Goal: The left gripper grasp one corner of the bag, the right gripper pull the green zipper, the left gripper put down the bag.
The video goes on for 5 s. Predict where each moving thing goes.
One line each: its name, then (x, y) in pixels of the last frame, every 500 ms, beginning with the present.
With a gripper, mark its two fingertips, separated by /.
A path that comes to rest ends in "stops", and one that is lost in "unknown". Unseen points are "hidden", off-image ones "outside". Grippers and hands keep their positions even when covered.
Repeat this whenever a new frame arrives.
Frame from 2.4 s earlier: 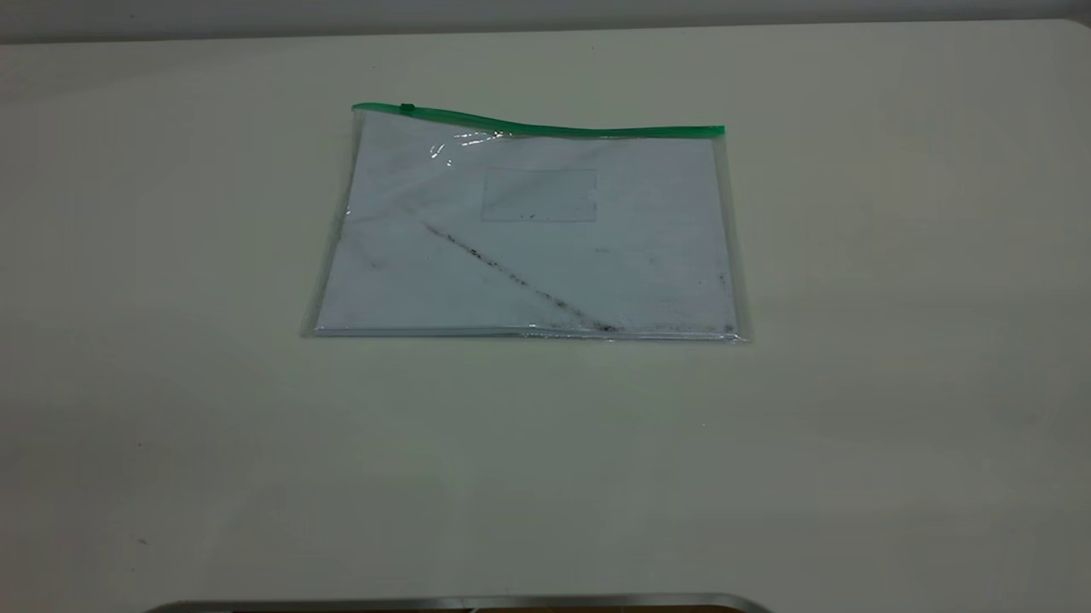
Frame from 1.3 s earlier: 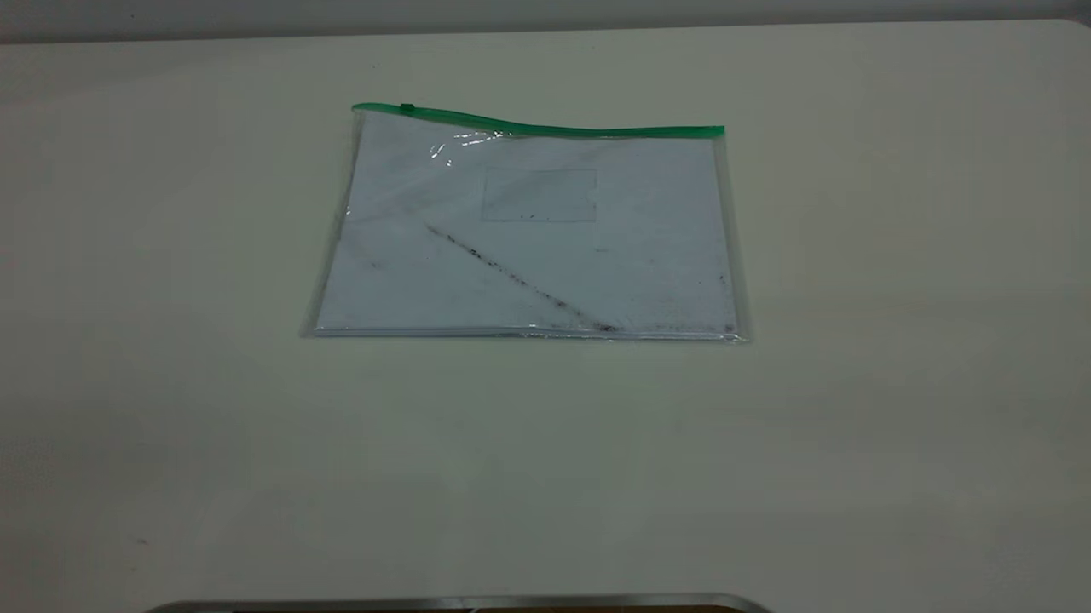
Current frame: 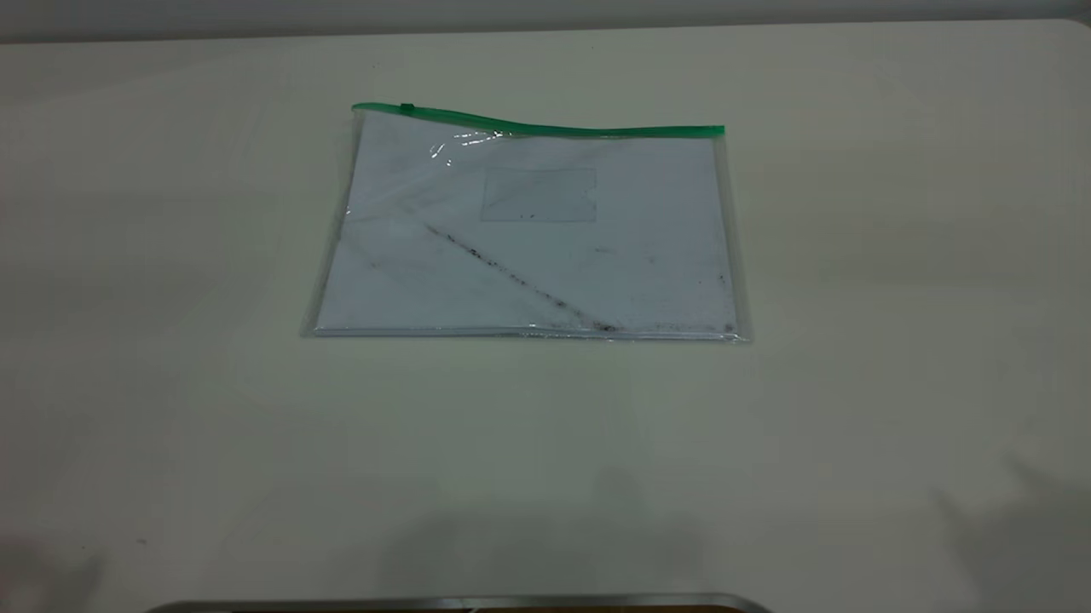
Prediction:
clear document bag with green zipper: (530, 230) (530, 230) (530, 230) (530, 230) (530, 229) (531, 227) (540, 227) (556, 260) (569, 289) stops
robot's left gripper: outside outside (210, 78)/(266, 60) (313, 145)/(354, 130) (370, 166)/(407, 151) (383, 163)/(388, 161) (411, 132)/(412, 134) (430, 147)/(429, 150) (463, 157)/(462, 161) stops
robot's right gripper: outside outside outside outside outside outside (562, 1)/outside (501, 61)/(537, 39) (493, 97)/(524, 73) (499, 102)/(516, 88) (502, 116)/(518, 102)

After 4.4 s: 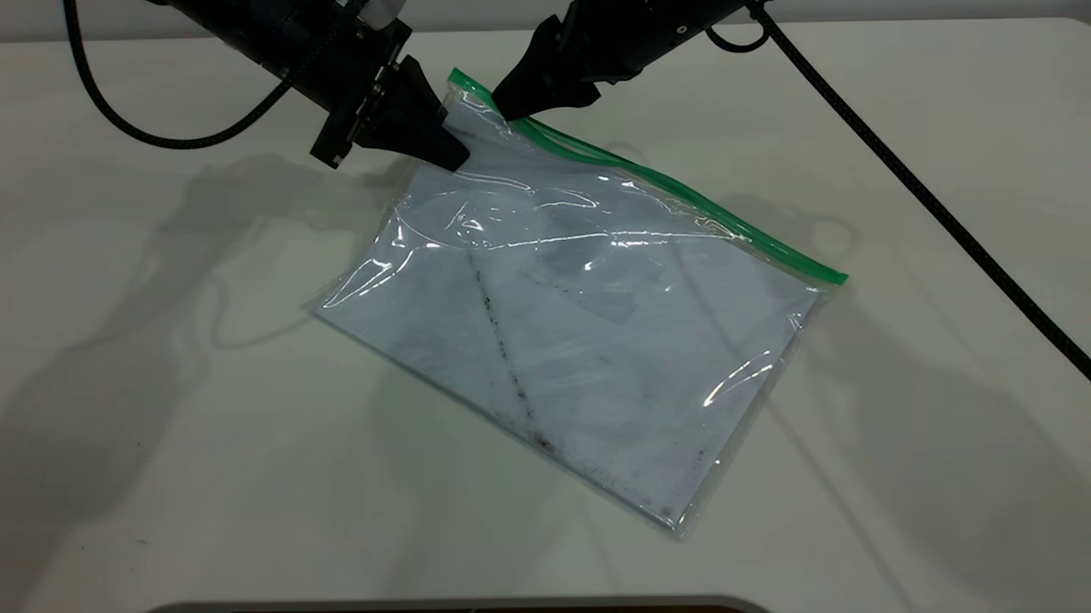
clear document bag with green zipper: (573, 295) (573, 294) (568, 288) (563, 282) (541, 258) (514, 230) (487, 201) (481, 192) (464, 216) (523, 311) (558, 364)
robot's left gripper: (467, 157)/(466, 161) (467, 157)/(466, 161) (467, 157)/(466, 161) (470, 132)/(469, 137) (450, 100)/(449, 104) (439, 65)/(438, 68) (409, 47)/(409, 51) (404, 30)/(405, 34) (396, 43)/(396, 45) (434, 148)/(434, 150) (456, 114)/(467, 109)
robot's right gripper: (499, 101)/(518, 86) (501, 112)/(517, 99) (503, 109)/(507, 106) (508, 105)/(510, 103) (521, 105)/(523, 103) (532, 96)/(534, 94) (600, 162)/(602, 160) (711, 209)/(712, 208) (738, 233)/(742, 231) (722, 46)/(742, 44) outside

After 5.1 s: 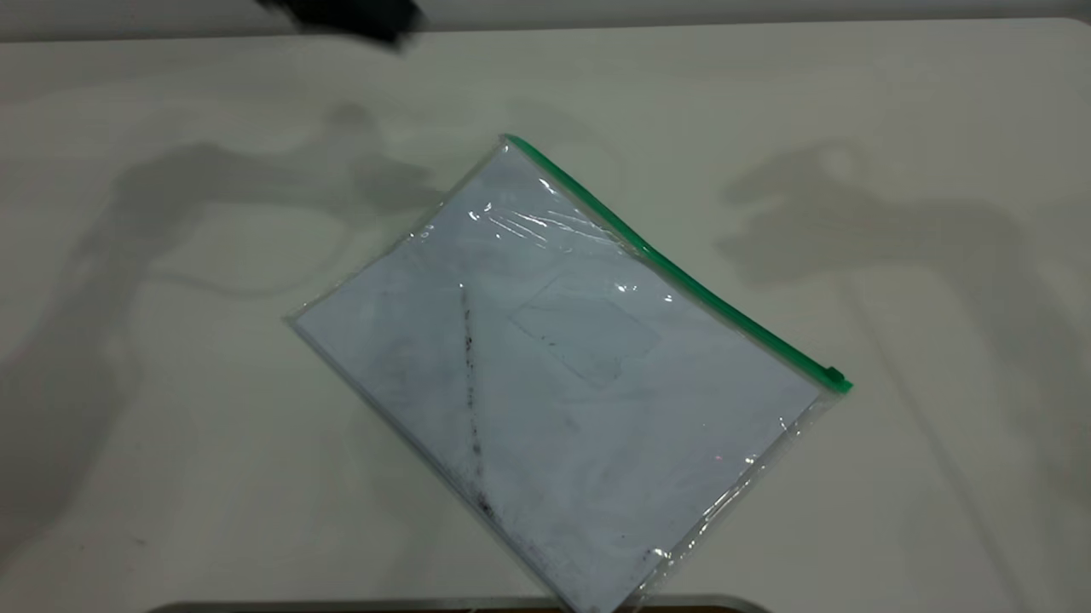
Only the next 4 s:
robot's left gripper: (409, 39)/(422, 28) outside outside outside outside outside outside outside outside

